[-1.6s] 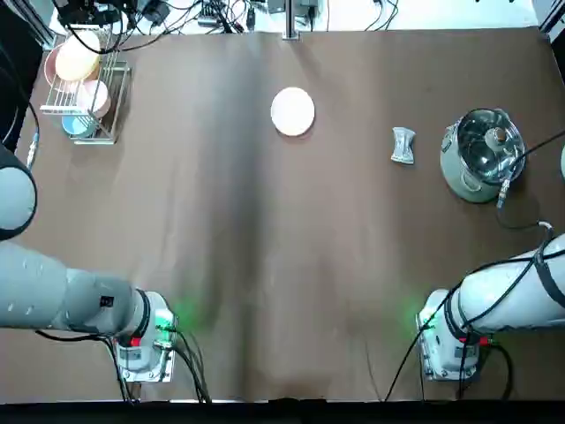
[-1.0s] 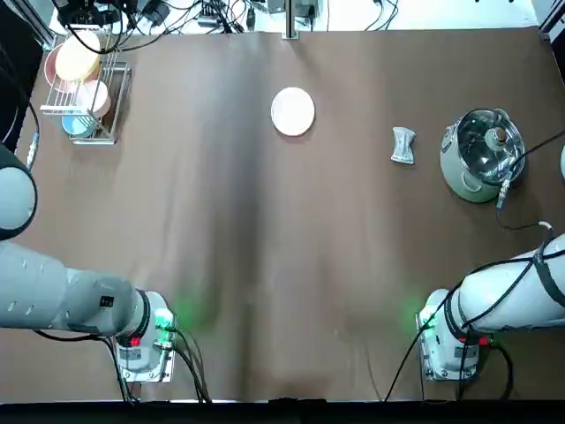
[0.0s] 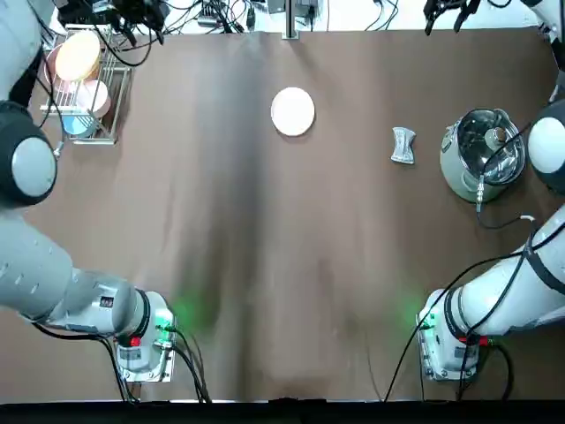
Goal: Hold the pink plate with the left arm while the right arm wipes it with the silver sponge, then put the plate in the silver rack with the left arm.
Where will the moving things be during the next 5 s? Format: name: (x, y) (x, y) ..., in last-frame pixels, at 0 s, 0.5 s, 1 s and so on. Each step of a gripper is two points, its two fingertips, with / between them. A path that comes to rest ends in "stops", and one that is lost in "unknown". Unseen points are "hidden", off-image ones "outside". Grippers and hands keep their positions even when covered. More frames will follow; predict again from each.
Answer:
silver sponge: (403, 146) (403, 146) (403, 146) (403, 146) (403, 146) (404, 146) (405, 145) (407, 143) (406, 135) (403, 123) (399, 114)
left gripper: (134, 46)/(162, 44) (169, 64)/(194, 61) (203, 82)/(225, 78) (225, 93)/(246, 88) (245, 102)/(264, 97) (256, 112)/(276, 107) (263, 119)/(277, 113) (270, 116)/(277, 112) (274, 116)/(277, 114) (276, 117)/(278, 115) (278, 119)/(280, 117)
right gripper: (427, 35)/(456, 32) (415, 77)/(440, 76) (403, 118)/(424, 120) (402, 131)/(418, 133) (402, 139)/(413, 142) (402, 143)/(410, 146) (405, 143)/(410, 145) (407, 139)/(411, 140) (406, 131)/(409, 132) (402, 120)/(406, 121) (398, 110)/(401, 111)

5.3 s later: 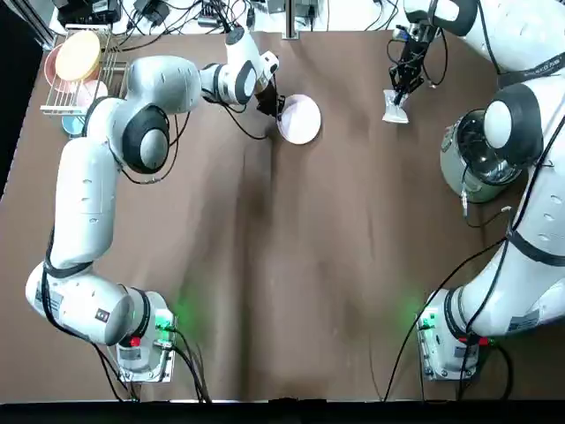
silver sponge: (395, 107) (366, 98) (329, 95) (302, 113) (295, 122) (293, 121) (292, 120) (292, 120) (297, 118) (301, 117) (325, 118)
right gripper: (395, 103)/(398, 104) (366, 94)/(370, 96) (331, 89)/(334, 92) (307, 110)/(310, 112) (298, 121)/(301, 124) (297, 122)/(299, 124) (295, 122)/(298, 125) (296, 122)/(298, 125) (299, 121)/(301, 123) (302, 119)/(305, 122) (325, 119)/(328, 121)

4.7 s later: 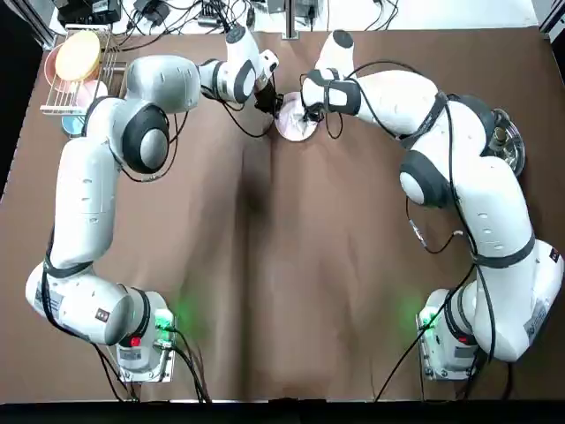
pink plate: (297, 117) (294, 106) (291, 96) (280, 84) (253, 69) (225, 54) (194, 45) (158, 41) (118, 29) (94, 29) (76, 34)
silver sponge: (303, 117) (344, 119) (386, 121) (413, 126) (412, 136) (410, 146) (410, 152) stops
left gripper: (277, 117)/(280, 116) (274, 108)/(277, 106) (271, 98)/(274, 96) (259, 87)/(262, 85) (231, 73)/(234, 70) (202, 58)/(206, 56) (171, 49)/(174, 46) (134, 48)/(138, 45) (94, 40)/(98, 37) (72, 45)/(75, 42) (57, 56)/(60, 53)
right gripper: (304, 118)/(306, 121) (344, 119)/(347, 121) (385, 119)/(388, 120) (412, 116)/(418, 117) (411, 107)/(425, 108) (410, 98)/(431, 100) (429, 53)/(456, 55) (458, 8)/(488, 6) outside outside (478, 8)/(512, 9)

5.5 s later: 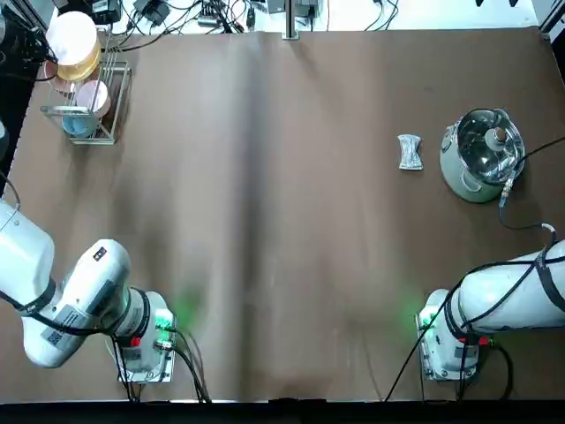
pink plate: (72, 38) (71, 40) (74, 42) (76, 48) (77, 54) stops
left gripper: (54, 62)/(57, 59) (54, 65)/(57, 62) (57, 67)/(60, 63) (59, 72)/(64, 61) (53, 75)/(64, 52) (46, 59)/(59, 45) (57, 36)/(75, 31) (83, 21)/(103, 16) (98, 17)/(119, 12) (95, 14)/(116, 9) (91, 16)/(113, 10)

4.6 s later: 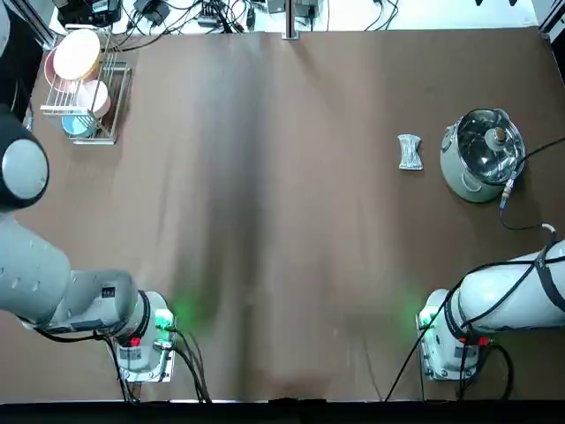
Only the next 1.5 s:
left gripper: (94, 13)/(115, 9) (91, 16)/(113, 11) (94, 19)/(116, 14) (99, 29)/(121, 24)

